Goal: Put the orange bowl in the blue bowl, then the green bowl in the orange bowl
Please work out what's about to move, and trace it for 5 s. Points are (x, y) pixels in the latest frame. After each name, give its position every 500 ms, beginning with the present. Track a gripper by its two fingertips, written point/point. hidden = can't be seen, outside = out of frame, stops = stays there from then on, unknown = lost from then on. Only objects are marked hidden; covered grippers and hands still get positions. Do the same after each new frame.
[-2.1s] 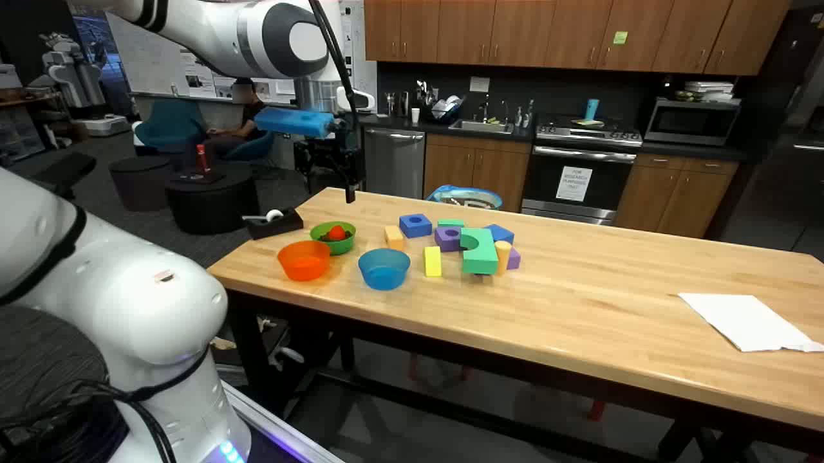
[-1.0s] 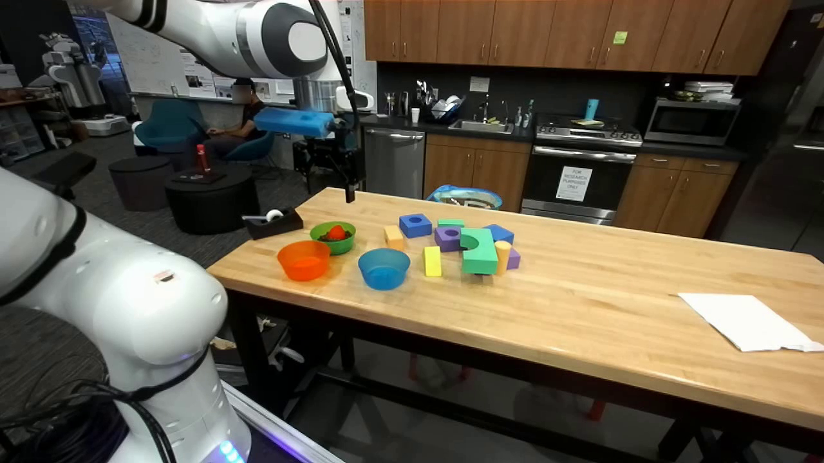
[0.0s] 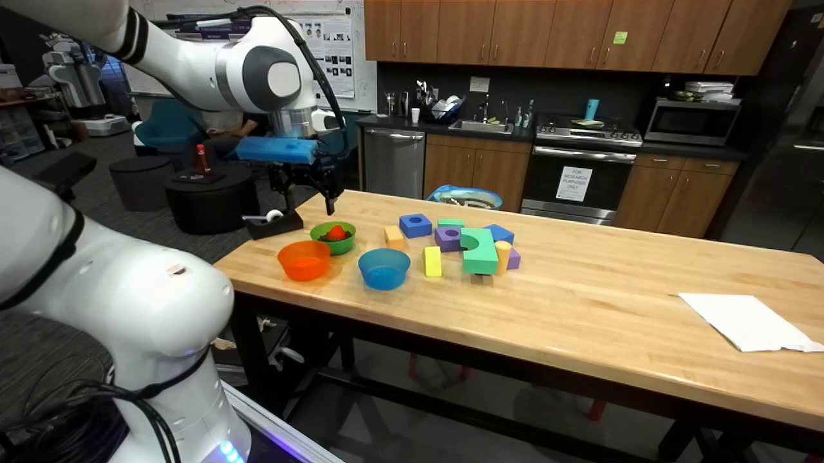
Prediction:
orange bowl: (304, 260) (304, 260) (304, 260) (304, 260) (304, 260) (304, 260) (303, 261) (298, 261) (300, 236) (323, 211) (347, 214)
gripper: (330, 215)/(294, 212) (324, 241)/(288, 238) (326, 256)/(290, 254) (331, 268)/(296, 266) (341, 267)/(306, 261) (338, 268)/(309, 262) (329, 269)/(319, 267) (323, 264)/(321, 264) (322, 236)/(321, 236) (353, 207)/(352, 207) (372, 220)/(371, 219)

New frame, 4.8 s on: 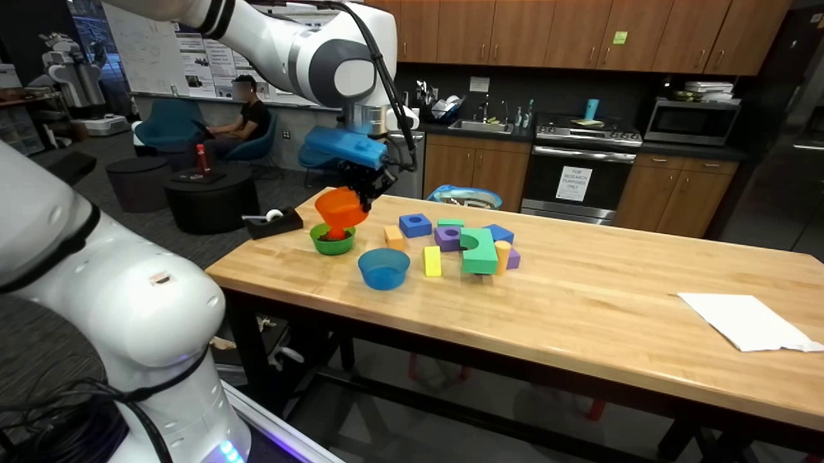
orange bowl: (341, 208) (356, 223) (366, 235) (371, 242) (377, 248) (377, 252) (379, 252) (379, 251) (379, 253) (381, 257) (382, 264)
gripper: (367, 213)/(365, 212) (380, 231)/(379, 231) (387, 245)/(385, 244) (388, 253)/(387, 252) (396, 259)/(395, 258) (396, 264)/(394, 263) (397, 264)/(396, 263) (398, 261)/(397, 260) (399, 263)/(398, 262) (399, 267)/(397, 265) (406, 272)/(390, 260)

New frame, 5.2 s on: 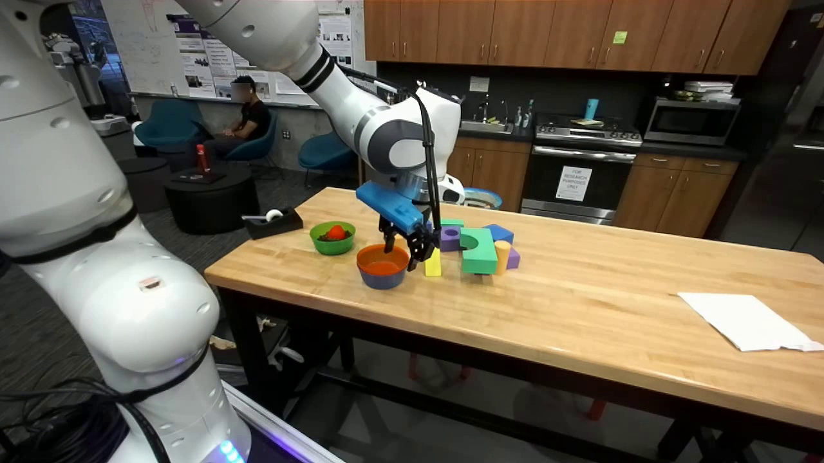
gripper: (410, 270)/(388, 254) (406, 233)/(375, 217) (378, 204)/(344, 195) (355, 215)/(321, 210) (345, 227)/(313, 223) (343, 236)/(312, 233) (350, 239)/(319, 233) (351, 239)/(320, 233) (357, 236)/(329, 228) (363, 243)/(338, 234) (360, 250)/(345, 244)

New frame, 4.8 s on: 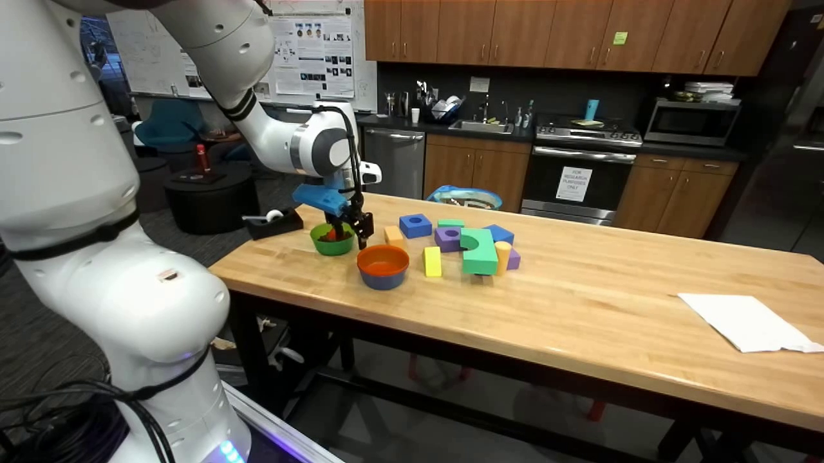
green bowl: (333, 238) (337, 239) (340, 238) (347, 237) stops
red toy strawberry: (336, 234) (340, 235) (343, 234) (350, 232) stops
gripper: (362, 249)/(342, 240) (357, 249)/(351, 246) (358, 243)/(357, 243) (365, 239)/(364, 238) (374, 231)/(373, 230) (376, 232)/(371, 229) (378, 236)/(361, 226) (376, 243)/(353, 230) (373, 248)/(350, 235) (369, 255)/(352, 245) (364, 252)/(361, 250)

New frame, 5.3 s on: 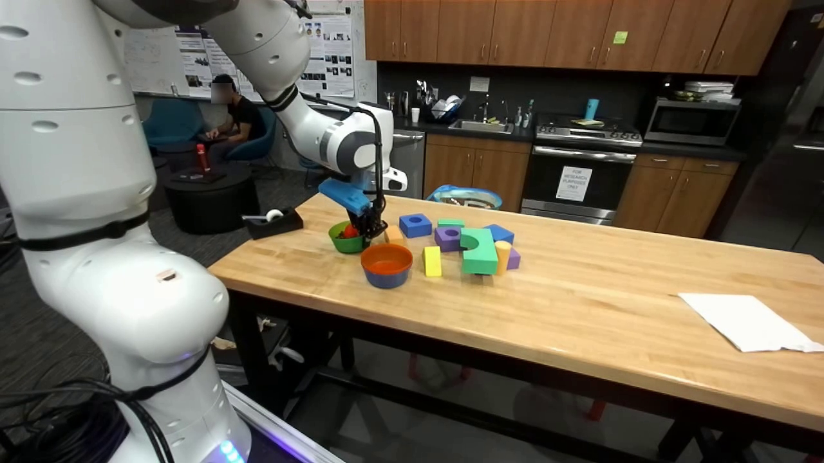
green bowl: (350, 237) (349, 237) (350, 234) (354, 225) (362, 213) (373, 211) (378, 219) (373, 234) (375, 243) stops
red toy strawberry: (352, 233) (350, 232) (351, 229) (356, 220) (364, 208) (376, 206) (380, 216) (375, 231) (376, 240) (377, 242) (379, 245)
gripper: (365, 248)/(363, 246) (364, 247)/(362, 245) (364, 245)/(362, 243) (369, 235)/(367, 234) (377, 224)/(375, 222) (393, 225)/(390, 223) (394, 237)/(392, 235) (386, 255)/(384, 253) (387, 263)/(385, 260) stops

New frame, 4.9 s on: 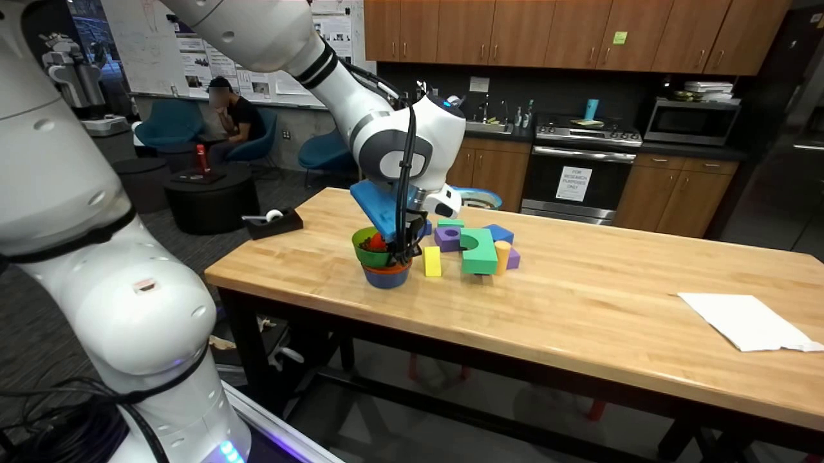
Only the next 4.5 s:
green bowl: (377, 247) (380, 251) (382, 257) stops
red toy strawberry: (379, 244) (382, 248) (385, 253) stops
gripper: (389, 266)/(387, 264) (392, 268)/(390, 265) (396, 270)/(390, 261) (404, 273)/(387, 250) (408, 268)/(388, 242) (411, 243)/(387, 221) (413, 218)/(386, 201) (411, 205)/(382, 194) (404, 198)/(372, 191) (401, 197)/(369, 191)

